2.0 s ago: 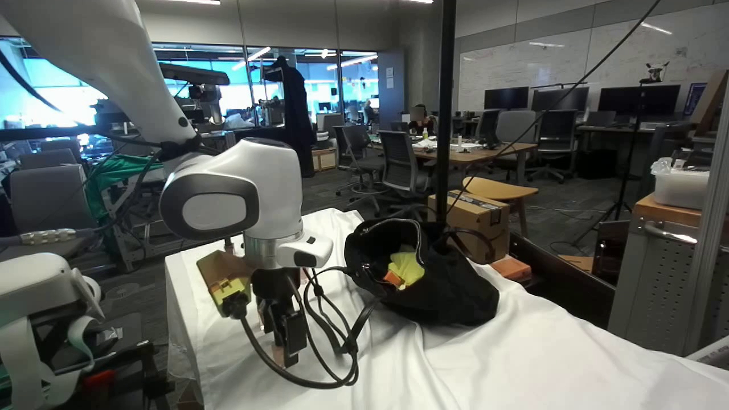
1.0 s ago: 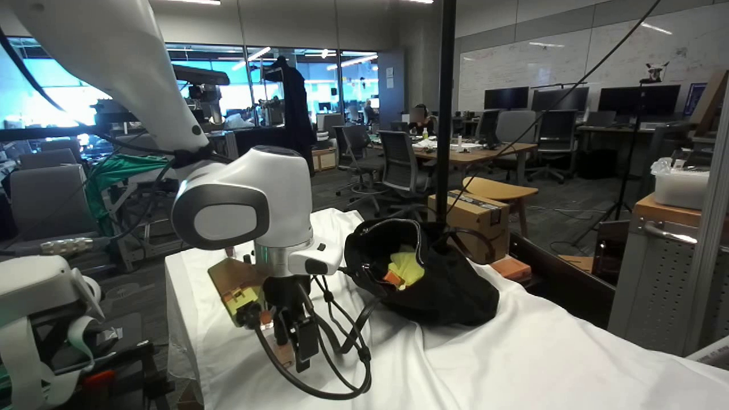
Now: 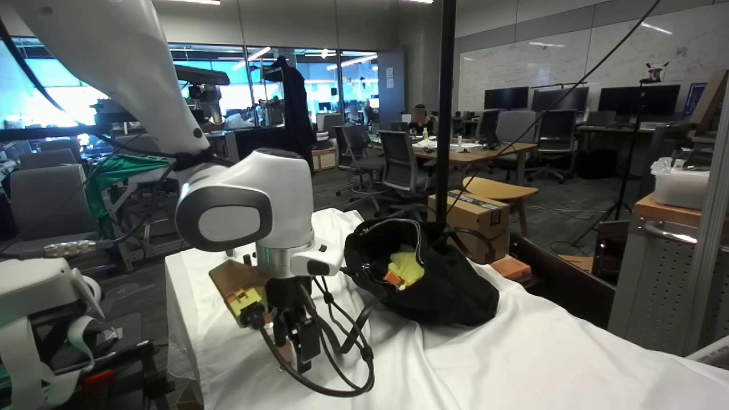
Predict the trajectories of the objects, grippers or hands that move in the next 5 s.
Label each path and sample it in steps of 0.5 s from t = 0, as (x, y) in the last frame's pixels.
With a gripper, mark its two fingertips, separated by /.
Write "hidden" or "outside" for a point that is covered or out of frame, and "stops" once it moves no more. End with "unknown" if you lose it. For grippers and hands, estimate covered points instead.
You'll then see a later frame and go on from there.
gripper: (304, 370)/(281, 340) (316, 352)/(292, 326) (309, 348)/(286, 322) (296, 358)/(276, 330) (295, 360)/(275, 332) (297, 365)/(277, 336) stops

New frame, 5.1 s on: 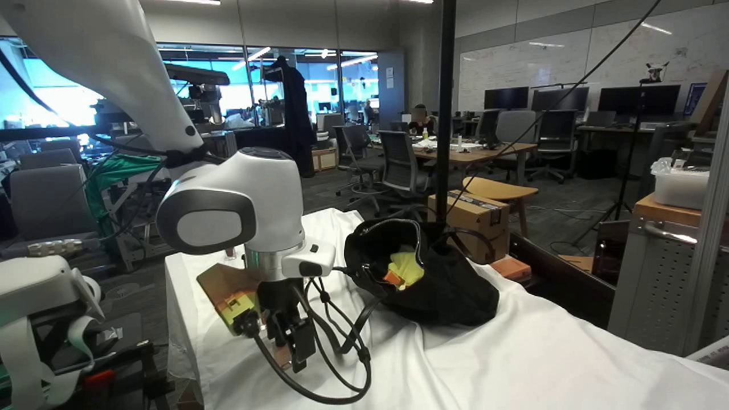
beige nail polish bottle: (281, 346) (279, 348) (277, 349) (282, 336) (312, 282) (346, 241) (373, 237) (383, 240) (389, 246) (391, 257) (393, 268)
gripper: (300, 367)/(274, 338) (296, 366)/(278, 347) (292, 365)/(280, 354) (295, 357)/(282, 347) (332, 293)/(320, 288) (363, 252)/(354, 248) (390, 246)/(382, 242) (401, 249)/(395, 245) (404, 250)/(398, 245) (407, 252)/(396, 242) (378, 259)/(366, 250)

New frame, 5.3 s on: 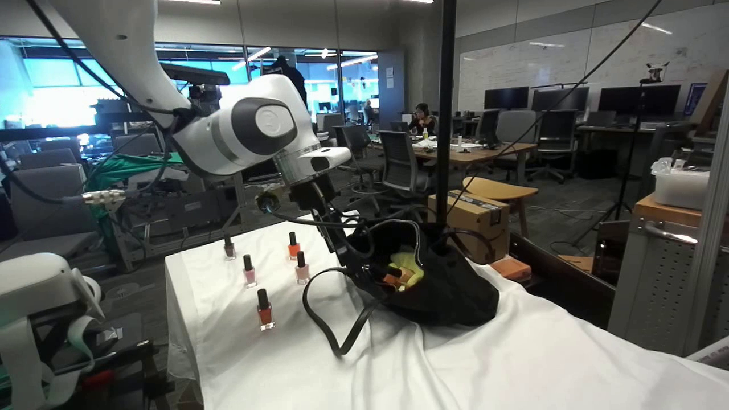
gripper: (348, 263)/(336, 252) (296, 272)/(287, 258) (267, 281)/(260, 266) (261, 295)/(253, 278) (261, 309)/(252, 291) (266, 316)/(257, 296) (269, 322)/(259, 301) (267, 325)/(258, 303) (268, 326)/(258, 303) (267, 326)/(259, 308) (266, 324)/(262, 314)

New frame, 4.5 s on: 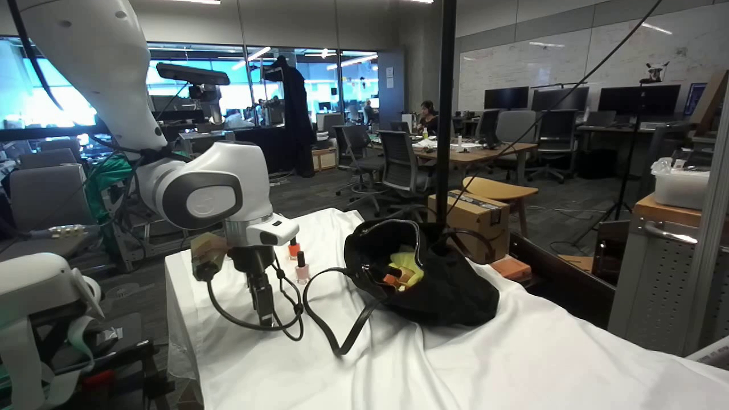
red nail polish bottle: (264, 309) (266, 309) (270, 306) (296, 280) (321, 254) (346, 229) (363, 234) (379, 239) (392, 246) (388, 261) (385, 269)
gripper: (267, 326)/(259, 307) (266, 324)/(262, 314) (271, 323)/(267, 313) (296, 295)/(290, 287) (322, 262)/(316, 255) (351, 242)/(344, 237) (381, 242)/(373, 237) (396, 248)/(389, 243) (400, 249)/(393, 245) (407, 251)/(395, 243) (406, 253)/(390, 242)

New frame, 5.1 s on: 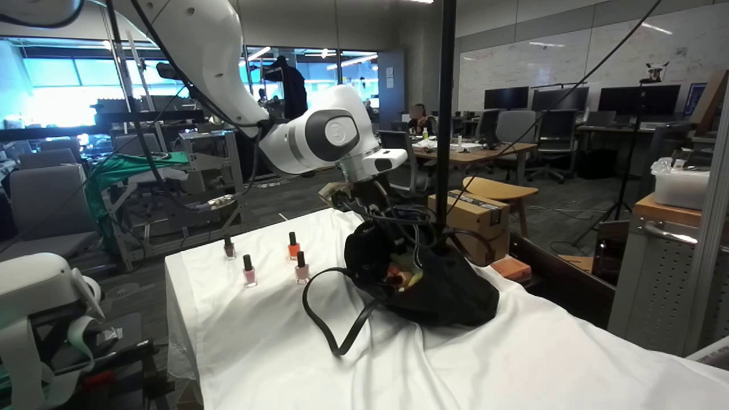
gripper: (403, 253)/(387, 243) (362, 255)/(349, 244) (308, 260)/(296, 248) (272, 264)/(260, 253) (256, 259)/(243, 249) (244, 260)/(231, 250) (243, 266)/(229, 255) (252, 272)/(239, 259) (258, 279)/(245, 265) stops

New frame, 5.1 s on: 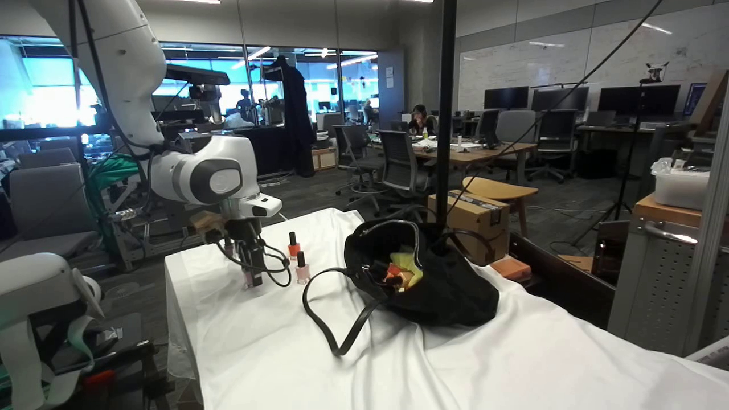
pink nail polish bottle: (248, 270) (249, 271) (248, 271) (272, 256) (299, 242) (344, 225) (370, 231) (390, 242) (392, 258) (390, 276) (390, 277)
gripper: (258, 283)/(247, 270) (256, 283)/(250, 277) (255, 284)/(250, 278) (267, 274)/(261, 269) (310, 252)/(303, 248) (361, 232)/(354, 229) (388, 243)/(382, 239) (406, 254)/(400, 249) (412, 255)/(401, 245) (396, 250)/(383, 239) (347, 247)/(337, 237)

